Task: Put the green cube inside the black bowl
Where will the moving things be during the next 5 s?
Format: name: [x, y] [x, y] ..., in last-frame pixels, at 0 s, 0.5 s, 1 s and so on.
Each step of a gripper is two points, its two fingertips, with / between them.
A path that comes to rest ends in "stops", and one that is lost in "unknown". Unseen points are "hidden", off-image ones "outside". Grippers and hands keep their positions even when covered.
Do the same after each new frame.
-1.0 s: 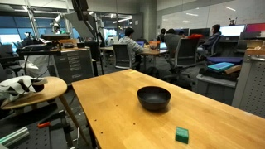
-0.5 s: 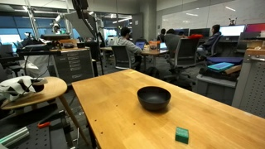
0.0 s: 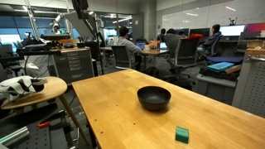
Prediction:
gripper: [87, 19]/[82, 19] [98, 15]/[87, 19] [121, 13]/[103, 18] [145, 36]/[124, 39] [158, 61]/[135, 63] [172, 84]/[147, 85] [180, 98]/[154, 98] [194, 107]/[167, 106] [203, 119]/[175, 116] [202, 130]/[174, 125] [200, 136]/[172, 129]

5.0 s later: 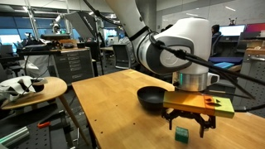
green cube: [182, 135] [182, 135] [182, 135] [184, 128] [186, 121] [188, 113] [178, 94] [162, 87] [155, 94] [153, 101] [153, 104]
gripper: [200, 136]/[172, 129] [197, 140]/[169, 132] [191, 136]/[168, 129] [186, 136]/[174, 132] [190, 134]/[177, 130] [195, 114]/[182, 112] [184, 94]/[173, 93] [168, 87]/[159, 87] [160, 94]/[151, 93] [158, 101]/[146, 100] [162, 91]/[146, 90]

